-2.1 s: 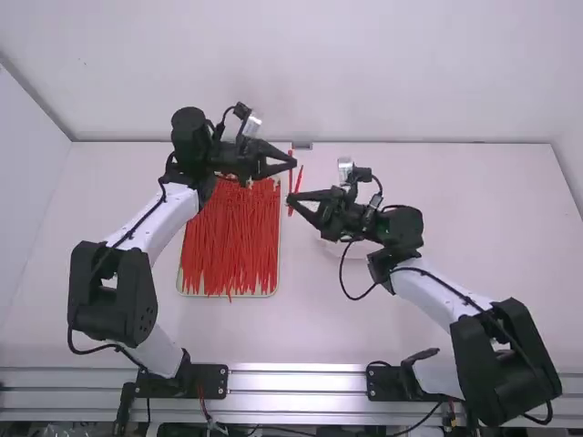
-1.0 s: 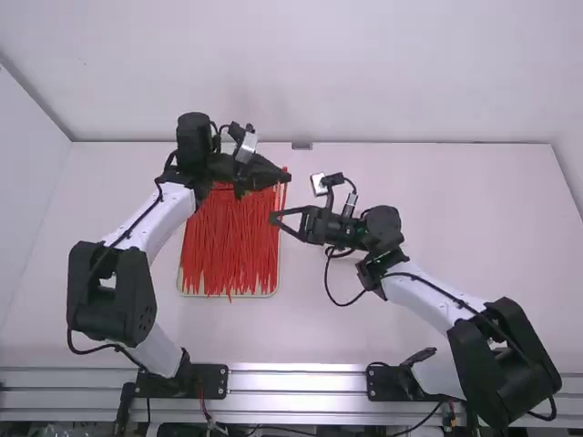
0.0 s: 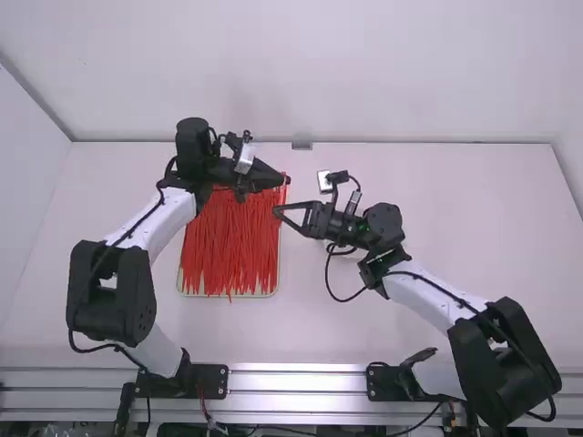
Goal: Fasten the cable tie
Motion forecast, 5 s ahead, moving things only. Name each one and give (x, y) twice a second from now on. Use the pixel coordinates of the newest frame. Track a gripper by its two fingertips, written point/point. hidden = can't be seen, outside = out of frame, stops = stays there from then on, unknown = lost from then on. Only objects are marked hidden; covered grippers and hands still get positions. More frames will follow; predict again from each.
robot's left gripper: (290, 180)/(290, 180) (293, 182)/(293, 182) (294, 182)/(294, 182) (294, 178)/(294, 178) (293, 182)/(293, 182) (293, 182)/(293, 182) (293, 187)/(293, 187) (297, 189)/(297, 189) (297, 199)/(297, 199) (286, 193)/(286, 193) (274, 193)/(274, 193)
robot's right gripper: (274, 210)/(274, 210) (275, 210)/(275, 210) (275, 210)/(275, 210) (275, 210)/(275, 210) (275, 210)/(275, 210) (275, 210)/(275, 210) (279, 206)/(279, 206) (285, 201)/(285, 201) (288, 200)/(288, 200) (281, 203)/(281, 203) (281, 202)/(281, 202)

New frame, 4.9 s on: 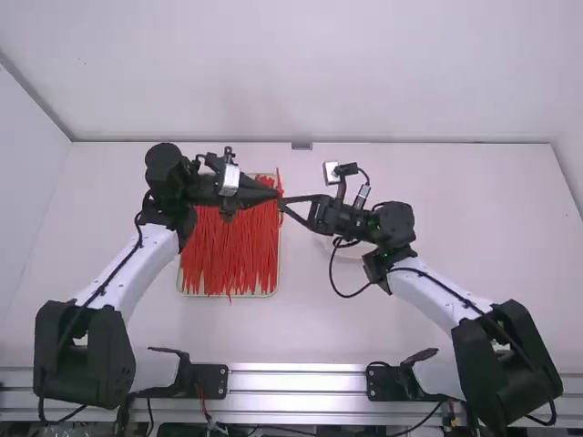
red cable tie: (280, 203) (276, 207) (276, 213) (281, 221) (286, 230) (291, 234) (297, 234) (303, 231) (300, 225) (292, 213) (285, 201)
robot's left gripper: (280, 194)/(280, 194) (271, 198)/(271, 198) (285, 215)/(285, 215) (291, 218)/(291, 218) (290, 224)/(290, 224) (291, 234)/(291, 234) (291, 246)/(291, 246) (289, 259)/(289, 259) (289, 261)/(289, 261) (272, 230)/(272, 230) (261, 219)/(261, 219)
robot's right gripper: (280, 203)/(280, 203) (283, 201)/(282, 200) (283, 201)/(282, 199) (284, 200)/(284, 200) (286, 203)/(286, 203) (295, 198)/(295, 198) (305, 195)/(305, 195) (315, 190)/(315, 190) (336, 168)/(333, 165) (340, 170)/(333, 164) (297, 202)/(292, 191)

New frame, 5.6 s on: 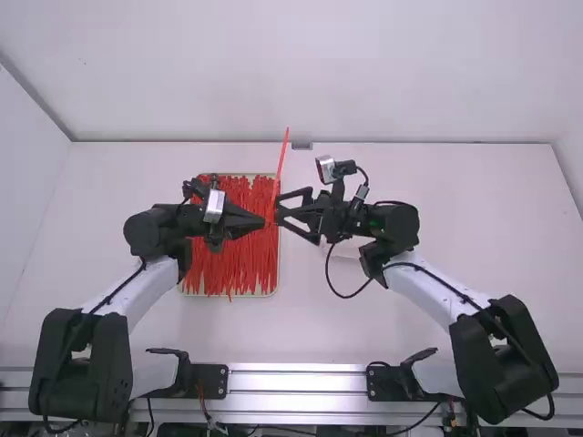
red cable tie: (276, 187) (278, 183) (281, 180) (283, 183) (297, 179) (326, 168) (361, 163) (372, 178) (374, 193) (375, 205) (373, 205)
robot's left gripper: (270, 223)/(270, 223) (270, 221)/(270, 221) (272, 218)/(272, 221) (268, 193)/(266, 237) (257, 188)/(257, 227) (256, 180)/(261, 203) (251, 182)/(273, 193) (230, 200)/(262, 207) (208, 232)/(243, 232) stops
robot's right gripper: (277, 218)/(272, 203) (269, 219)/(266, 212) (268, 214)/(268, 214) (268, 219)/(268, 219) (286, 212)/(286, 212) (312, 194)/(312, 194) (345, 180)/(345, 180) (358, 194)/(358, 194) (366, 215)/(366, 215) (372, 217)/(372, 217) (371, 218)/(371, 218)

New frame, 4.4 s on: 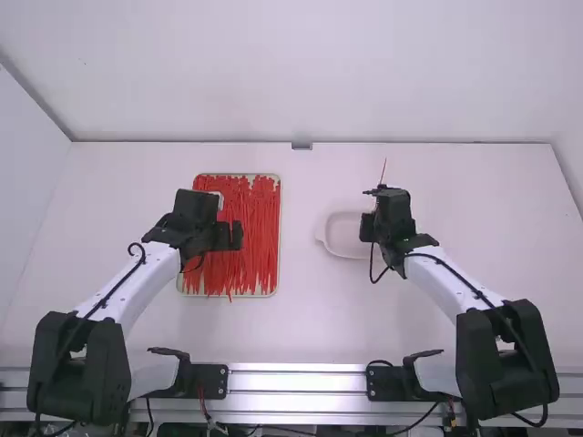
red cable tie: (375, 205) (373, 205) (371, 205) (370, 205) (369, 205) (364, 214) (359, 223) (357, 226) stops
robot's right gripper: (372, 218)/(372, 218) (371, 218)/(371, 218) (369, 218)/(369, 218) (369, 217)/(369, 217) (368, 216)/(368, 216) (357, 216)/(379, 216) (350, 216)/(386, 216) (350, 213)/(386, 214) (353, 206)/(391, 207) (366, 210)/(407, 213) (371, 212)/(412, 216)

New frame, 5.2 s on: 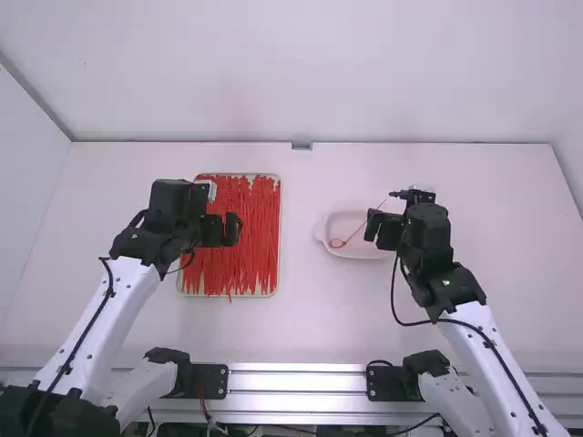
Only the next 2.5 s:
robot's left gripper: (205, 224)/(242, 224) (183, 214)/(216, 216) (176, 219)/(198, 220) (185, 243)/(193, 243) (191, 253)/(191, 253) unknown
robot's right gripper: (369, 211)/(410, 216) (389, 208)/(423, 211) (408, 235)/(429, 235) (408, 255)/(416, 256) (418, 249)/(418, 249) unknown

